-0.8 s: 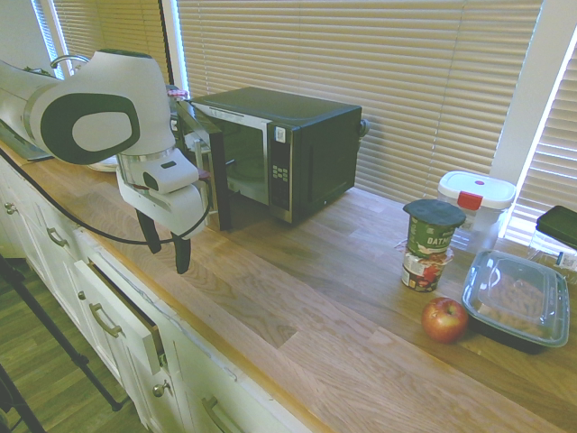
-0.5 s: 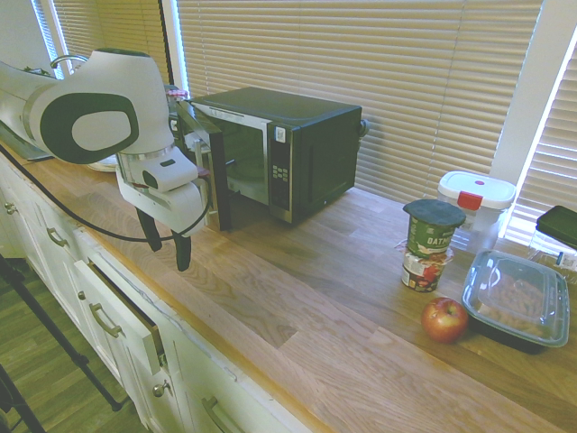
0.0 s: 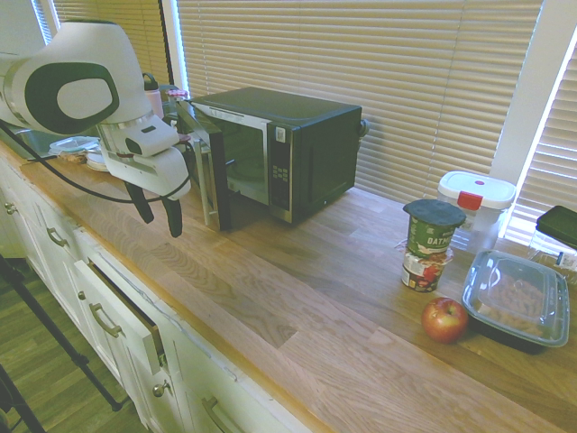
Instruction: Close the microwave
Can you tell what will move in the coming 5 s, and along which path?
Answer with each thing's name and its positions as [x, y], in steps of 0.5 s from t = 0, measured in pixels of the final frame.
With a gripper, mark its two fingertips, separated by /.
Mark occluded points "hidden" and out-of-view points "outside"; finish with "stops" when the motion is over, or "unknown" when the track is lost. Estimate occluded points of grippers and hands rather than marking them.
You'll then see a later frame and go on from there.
black microwave door: [199, 159] [199, 159] [199, 159] [207, 158] [216, 156] [220, 155] stops
gripper: [177, 230]/[152, 218] [169, 188]/[144, 181] [179, 166]/[157, 162] [207, 154]/[186, 150] [235, 145]/[216, 140] [240, 144]/[221, 138] [241, 141]/[221, 136] [242, 136]/[222, 131] [246, 136]/[225, 130] [226, 136]/[203, 129] [216, 164]/[193, 154]

